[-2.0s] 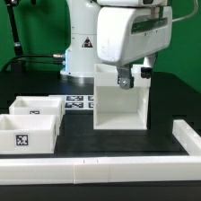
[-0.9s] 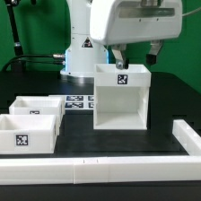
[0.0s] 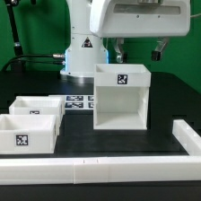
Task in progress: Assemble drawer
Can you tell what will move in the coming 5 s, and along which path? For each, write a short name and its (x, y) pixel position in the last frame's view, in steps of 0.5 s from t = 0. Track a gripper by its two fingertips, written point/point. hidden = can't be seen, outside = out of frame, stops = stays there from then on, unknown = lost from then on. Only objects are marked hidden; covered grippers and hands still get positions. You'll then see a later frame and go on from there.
white drawer housing: (122, 97) (122, 97) (122, 97) (120, 97) (118, 98) (119, 101) (125, 113) (127, 119) (130, 118) (132, 116) (137, 115)
robot gripper: (124, 63)/(155, 61) (127, 71)/(159, 70) (128, 75)/(157, 75) (139, 75)/(147, 75) (141, 75)/(145, 75) (143, 77)/(147, 77) (151, 88)/(156, 87) (155, 93)/(160, 93) (155, 93)/(160, 93) stops

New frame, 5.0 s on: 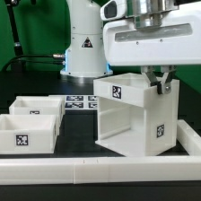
white drawer housing: (137, 115) (147, 117) (155, 119) (164, 122) (166, 125) stops
robot gripper: (156, 92)/(161, 94) (156, 92)/(161, 95) (160, 97)/(164, 100) (171, 100)/(176, 103) (172, 105)/(176, 109) (168, 100)/(180, 111) (165, 98)/(187, 112) (150, 78)/(179, 81) (137, 76)/(176, 73) (98, 70)/(143, 63) (82, 76)/(126, 70)

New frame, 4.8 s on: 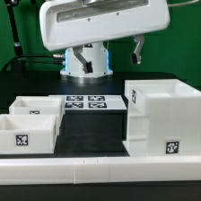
white drawer with knob: (25, 134) (25, 134) (25, 134) (25, 134) (25, 134) (25, 134) (25, 134) (25, 134) (25, 134) (27, 134) (32, 132)
robot gripper: (90, 73)/(134, 64) (71, 82)/(114, 78) (57, 91)/(100, 89) (45, 99)/(87, 97) (41, 109)/(82, 107) (39, 119)/(79, 118) (37, 130)/(77, 129) (39, 134)/(78, 134) (49, 134)/(69, 134) (54, 134)/(64, 134) (59, 132)/(65, 132)

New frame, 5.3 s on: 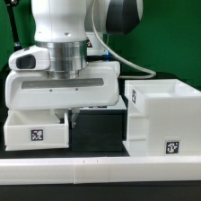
white drawer with knob: (37, 130) (41, 130) (53, 132) (65, 134) (79, 136) (86, 137) (88, 140) (90, 141) (90, 142) (91, 142) (96, 141)
robot gripper: (63, 129)/(70, 128) (64, 128)/(71, 127) (66, 129)/(71, 126) (65, 132)/(70, 125) (68, 136)/(70, 122) (72, 138)/(72, 124) (73, 142)/(74, 126) (75, 144)/(75, 127) (75, 144)/(75, 128) (76, 143)/(76, 128) (82, 141)/(81, 128)

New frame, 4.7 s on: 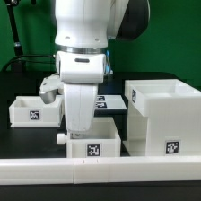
white drawer with knob: (92, 141) (99, 141) (101, 141) (102, 142) (104, 143) (107, 144) (110, 146) (111, 146) (111, 146) (111, 143) (111, 141)
robot gripper: (78, 141)/(78, 128) (84, 141)/(84, 129) (87, 141)/(86, 129) (87, 142)/(86, 129) (89, 143)/(89, 130) (91, 144)/(91, 131) (94, 145)/(94, 132) (95, 146)/(95, 132) (95, 145)/(95, 132) (95, 143)/(95, 129) (94, 141)/(94, 127)

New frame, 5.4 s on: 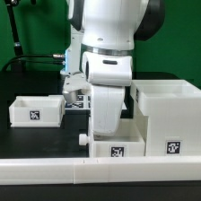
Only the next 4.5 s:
white drawer with knob: (115, 143) (113, 143) (117, 142) (117, 142) (117, 143) (118, 143) (124, 143) stops
robot gripper: (98, 142)/(99, 128) (96, 142)/(99, 129) (102, 141)/(102, 129) (102, 142)/(102, 129) (102, 142)/(101, 129) (103, 142)/(102, 129) (108, 142)/(106, 129) (109, 139)/(108, 122) (92, 127)/(93, 112) (80, 119)/(82, 105)

